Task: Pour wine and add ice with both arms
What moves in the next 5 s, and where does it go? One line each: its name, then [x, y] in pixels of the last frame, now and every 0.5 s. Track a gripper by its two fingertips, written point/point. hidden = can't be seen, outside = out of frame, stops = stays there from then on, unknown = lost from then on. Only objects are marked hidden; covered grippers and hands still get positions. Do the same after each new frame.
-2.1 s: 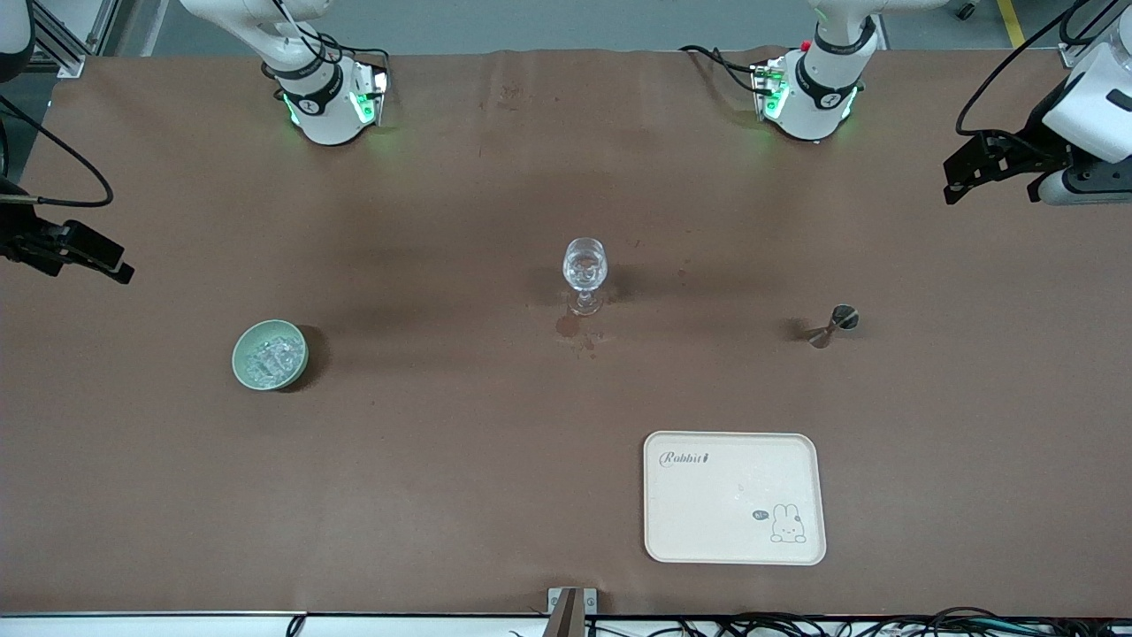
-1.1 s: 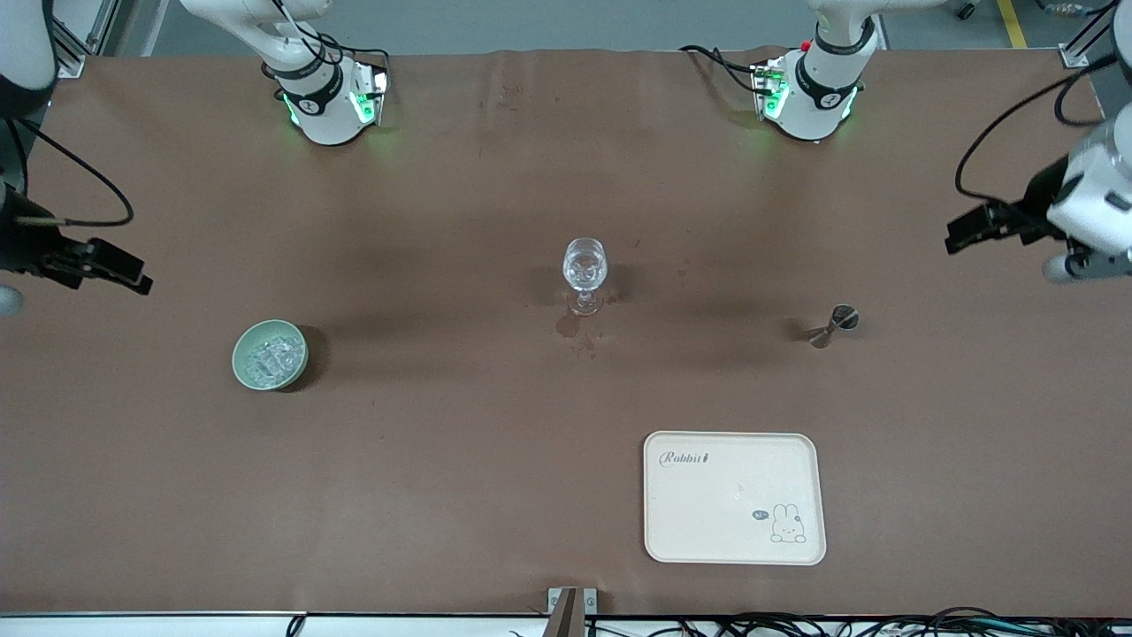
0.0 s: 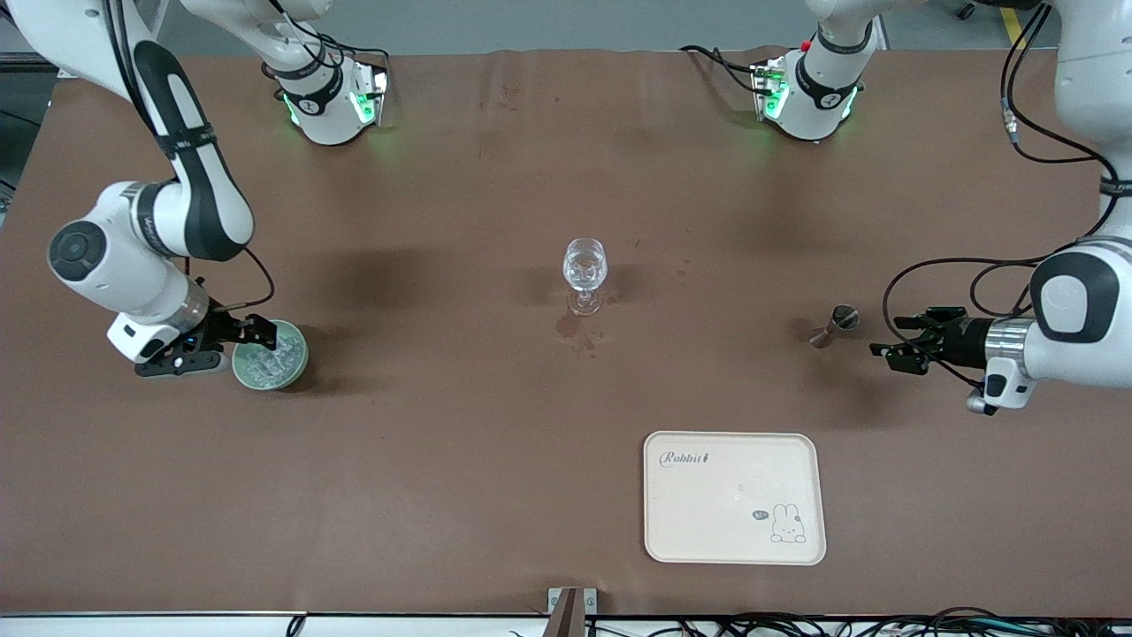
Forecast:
metal jigger: [835, 327] [835, 327] [835, 327] [835, 327] [835, 327] [832, 327] [830, 327] [826, 330] [802, 339] [746, 332] [700, 300]
clear ice cube: [276, 354] [276, 354] [276, 354] [276, 354] [276, 354] [276, 354] [276, 354] [276, 354] [279, 352] [241, 339] [166, 307]
robot's left gripper: [873, 348]/[895, 323] [850, 354]/[865, 327] [835, 353]/[846, 325] [829, 347]/[838, 320] [825, 345]/[834, 319] [821, 342]/[829, 319] [821, 336]/[827, 320] [822, 334]/[825, 325] [795, 347]/[798, 337] [734, 343]/[738, 332] [694, 313]/[698, 302]
robot's right gripper: [222, 352]/[271, 345] [244, 354]/[287, 348] [258, 353]/[289, 348] [264, 349]/[290, 345] [264, 350]/[289, 346] [265, 351]/[288, 347] [267, 352]/[286, 349] [268, 352]/[287, 348] [272, 353]/[285, 350] [232, 346]/[248, 343] [149, 293]/[167, 293]

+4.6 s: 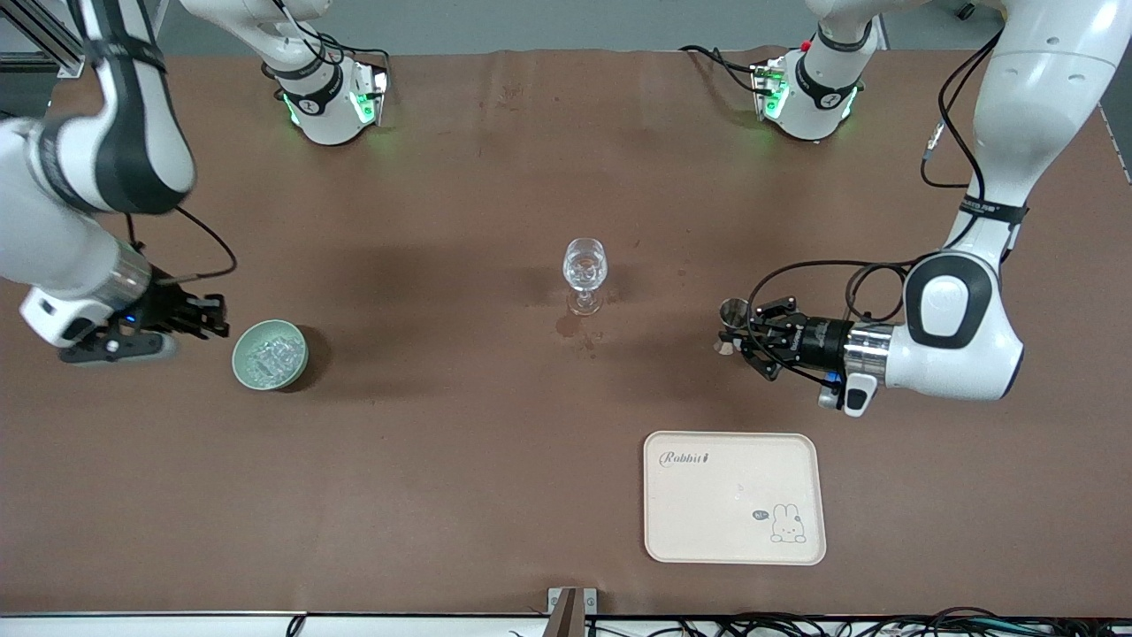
metal jigger: [729, 327] [689, 289] [650, 258] [623, 250] [619, 251] [616, 252] [615, 255] [617, 256] [620, 257] stops
clear ice cube: [225, 334] [143, 296] [77, 266] [68, 269] stops
robot's left gripper: [721, 335]/[725, 324] [682, 303]/[686, 292] [649, 274]/[654, 263] [628, 268]/[633, 257] [626, 268]/[630, 257] [620, 264]/[625, 253] [616, 263]/[621, 253] [627, 268]/[631, 257] stops
robot's right gripper: [210, 334]/[227, 332] [115, 276]/[134, 276] [58, 261]/[79, 263] [47, 264]/[68, 266] stops

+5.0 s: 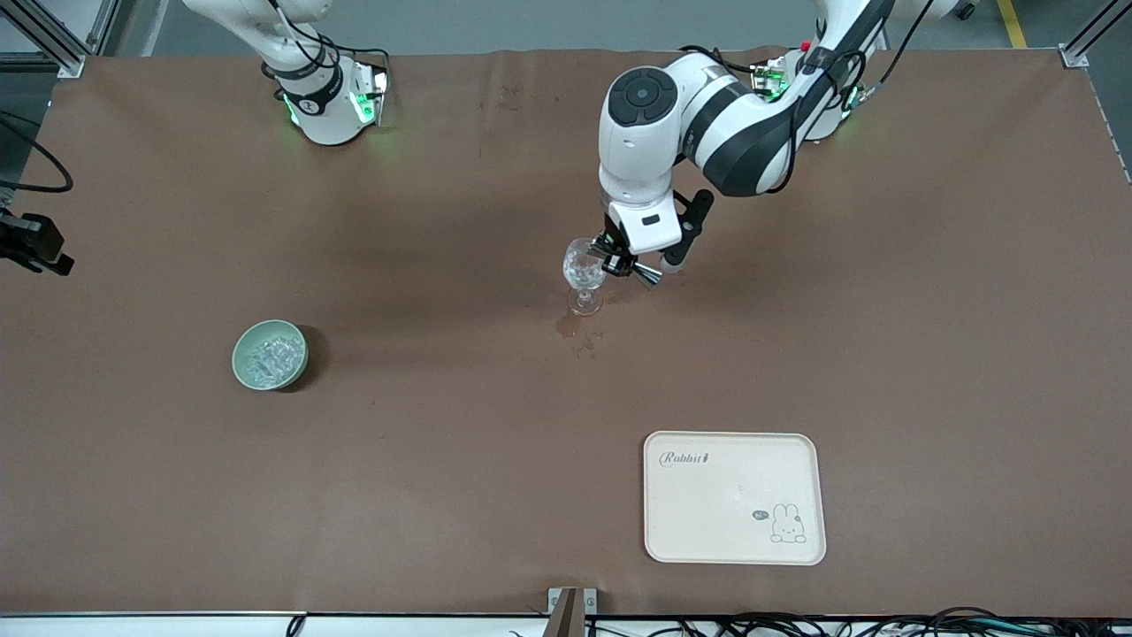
metal jigger: [624, 264] [600, 278] [689, 370] [764, 451] [766, 456] stops
clear ice cube: [67, 273] [80, 273] [192, 264] [398, 239] [476, 241] [555, 243] [592, 248] [594, 255] stops
robot's left gripper: [624, 270]/[629, 261] [616, 287]/[620, 276] [699, 381]/[699, 368] [760, 461]/[758, 448] [768, 472]/[765, 460] [763, 473]/[758, 460] [770, 481]/[761, 454] [810, 483]/[801, 433] [850, 457]/[859, 410] [878, 412]/[927, 385] [943, 345]/[1016, 331]
robot's right gripper: [47, 267]/[69, 269] [60, 267]/[82, 270] [175, 256]/[194, 260] [373, 232]/[391, 238] [492, 209]/[508, 215] [556, 221]/[571, 227] [572, 233]/[586, 238] [571, 240]/[585, 246] stops

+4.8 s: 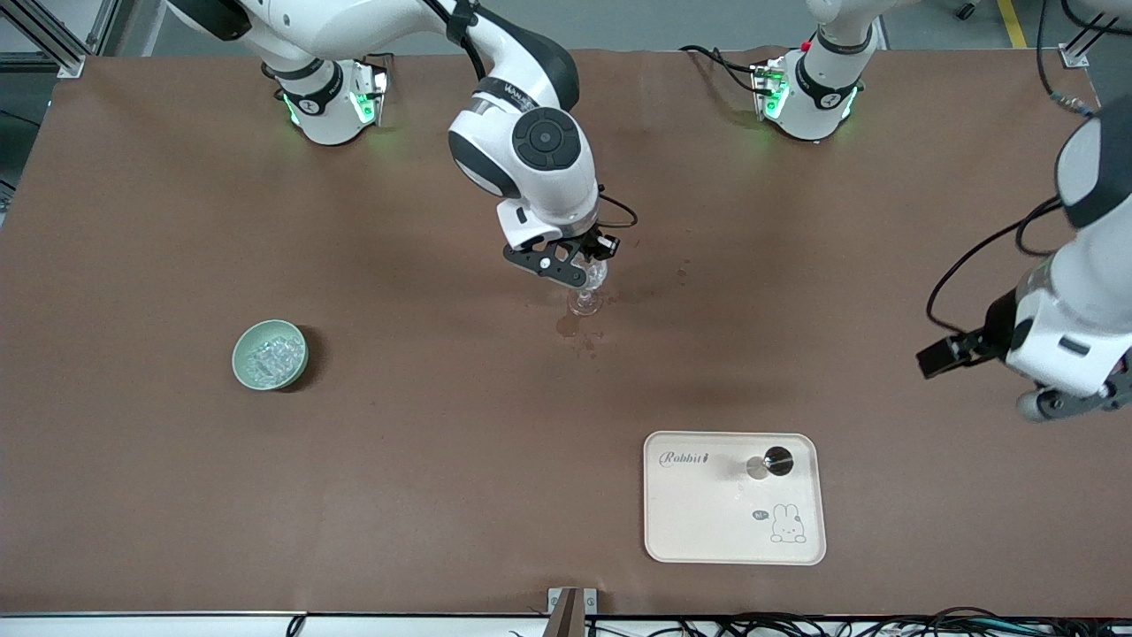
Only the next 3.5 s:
robot's left gripper: [925, 372]/[991, 355] [977, 295]/[1056, 285] [986, 237]/[1063, 226] [987, 202]/[1062, 191] [963, 199]/[1038, 190] [950, 198]/[1025, 194] [942, 193]/[1019, 193] [940, 195]/[1017, 195]
robot's right gripper: [575, 249]/[589, 254] [574, 248]/[590, 254] [571, 247]/[593, 255] [539, 261]/[584, 281] [371, 290]/[426, 321] [162, 301]/[224, 331] [22, 265]/[99, 281] [8, 241]/[84, 255]

